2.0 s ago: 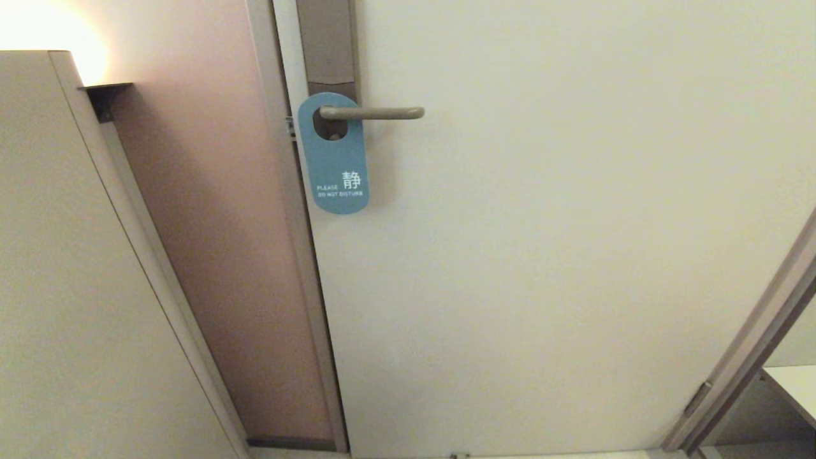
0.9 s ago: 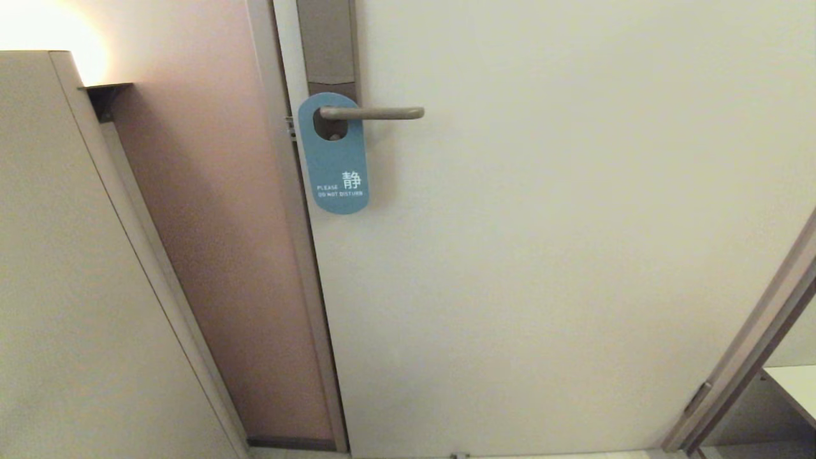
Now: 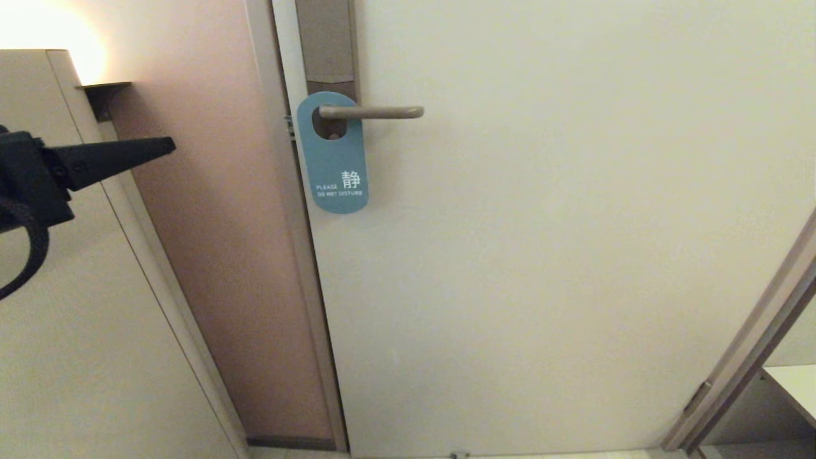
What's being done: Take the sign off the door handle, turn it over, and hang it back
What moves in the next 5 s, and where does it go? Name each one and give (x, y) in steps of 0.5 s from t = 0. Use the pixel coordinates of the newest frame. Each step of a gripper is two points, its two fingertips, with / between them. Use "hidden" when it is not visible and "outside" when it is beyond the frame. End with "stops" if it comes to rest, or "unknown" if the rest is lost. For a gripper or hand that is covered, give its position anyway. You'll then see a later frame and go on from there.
robot's left gripper: (174, 159)/(175, 159) (231, 183)/(232, 183) (250, 190)/(251, 190) (270, 196)/(271, 196) (295, 194)/(299, 195) (293, 183)/(308, 190) (297, 180)/(316, 188) (307, 183)/(323, 193) (320, 180)/(336, 189) (323, 173)/(339, 181) (332, 166)/(347, 172)

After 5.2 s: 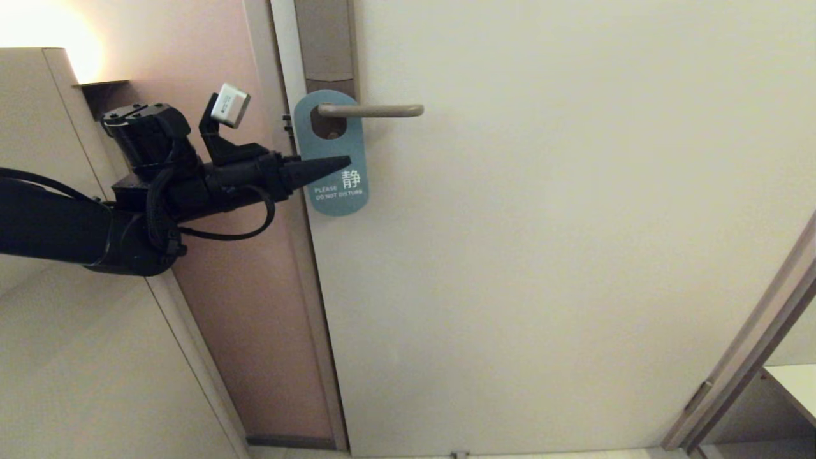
blue do-not-disturb sign: (331, 153) (331, 155) (331, 154) (331, 154) (332, 155) (334, 157) (333, 154) (331, 148) (339, 151) (355, 151) (365, 151)
robot's left gripper: (334, 164)/(349, 168) (341, 178)/(355, 186) (343, 179)/(359, 187) (345, 171)/(360, 179) (346, 176)/(362, 184) (349, 177)/(356, 180) (351, 177)/(352, 177) (350, 168)/(351, 168) (358, 171)/(358, 171) (373, 170)/(374, 170) (386, 167)/(387, 168)

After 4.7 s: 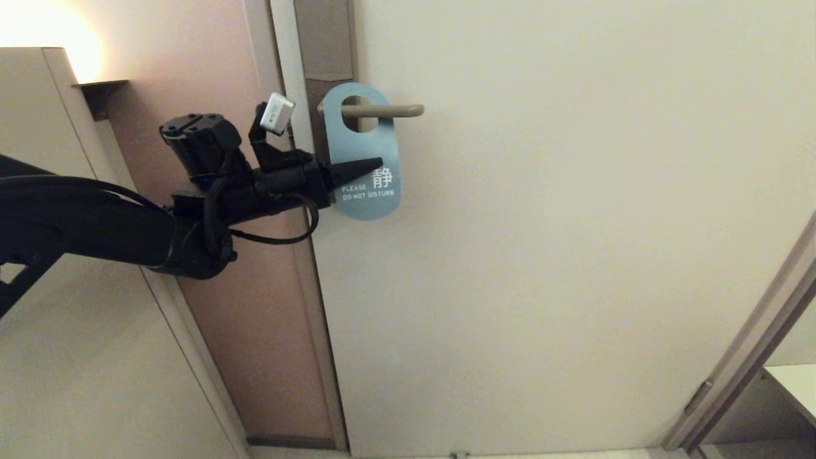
blue do-not-disturb sign: (362, 152) (367, 150) (372, 147) (376, 145) (376, 143) (390, 143) (393, 147) (391, 147) (391, 148) (404, 146) (417, 143)
robot's left gripper: (382, 170)/(382, 170) (389, 169)/(389, 169) (396, 168)/(396, 168) (394, 164)/(395, 164) (394, 165)/(395, 165) (411, 163)/(412, 163) (410, 168)/(411, 169) (408, 168)/(409, 169) (404, 171)/(405, 171) (412, 158)/(414, 159) (426, 165)/(427, 166)

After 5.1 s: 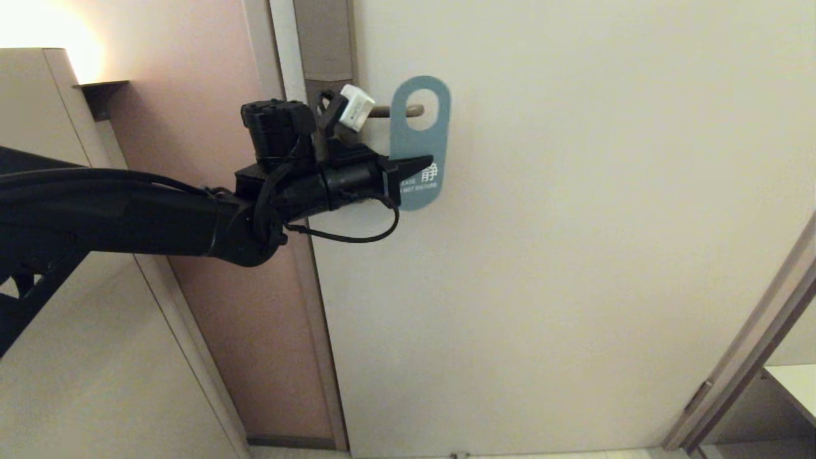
blue do-not-disturb sign: (418, 143) (422, 149) (447, 148) (467, 170) (487, 197) (507, 223) (553, 213) (570, 220) (572, 214) (592, 198) (610, 199)
robot's left gripper: (426, 167)/(427, 167) (430, 171)/(431, 172) (456, 181)/(458, 182) (487, 182)/(488, 183) (504, 215)/(505, 216) (517, 272)/(518, 274) (575, 256)/(576, 257) (580, 266)/(581, 267) (582, 261)/(583, 262) (604, 228)/(604, 229) (621, 234)/(622, 235)
robot's right gripper: outside outside outside outside outside outside outside outside outside (751, 286)/(752, 285) (696, 311)/(708, 293)

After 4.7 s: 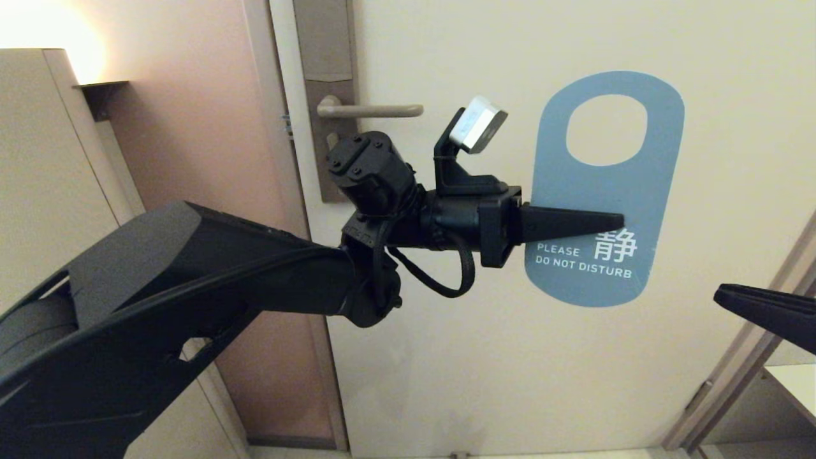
blue do-not-disturb sign: (604, 189) (615, 207) (629, 225) (664, 235) (692, 237) (706, 229) (721, 222) (741, 225) (746, 232) (744, 234) (739, 233)
robot's left gripper: (614, 229)/(615, 230) (627, 245)/(628, 246) (642, 262)/(642, 263) (679, 272)/(680, 273) (700, 274)/(701, 276) (705, 260)/(706, 262) (740, 258)/(742, 259) (767, 266)/(769, 267) (766, 270)/(768, 272) (763, 271)/(765, 273) (757, 269)/(759, 270)
robot's right gripper: (715, 288)/(718, 284) (689, 322)/(704, 296) (680, 306)/(693, 271) (685, 309)/(695, 268) (691, 317)/(700, 271) (685, 336)/(694, 282) (681, 357)/(681, 289) (698, 350)/(699, 290) (704, 355)/(704, 295) (692, 340)/(700, 290) (688, 317)/(707, 282)

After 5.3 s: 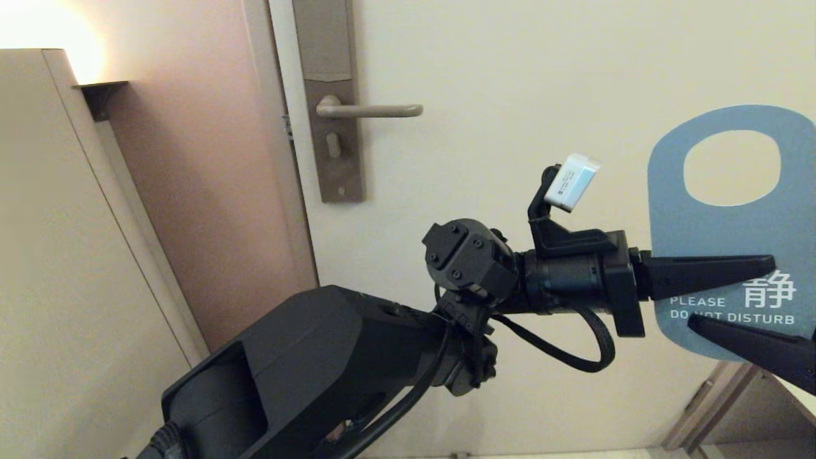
blue do-not-disturb sign: (736, 233) (721, 224) (702, 226) (709, 235) (727, 238) stops
robot's left gripper: (755, 270)/(757, 272) (752, 270)/(754, 272) (748, 278)/(750, 279) (756, 289)/(758, 290) stops
robot's right gripper: (688, 314)/(707, 284) (695, 301)/(697, 298) (699, 304)/(699, 303) (698, 318)/(698, 318) (695, 326)/(696, 325) (696, 321)/(697, 320) (694, 322)/(695, 321) stops

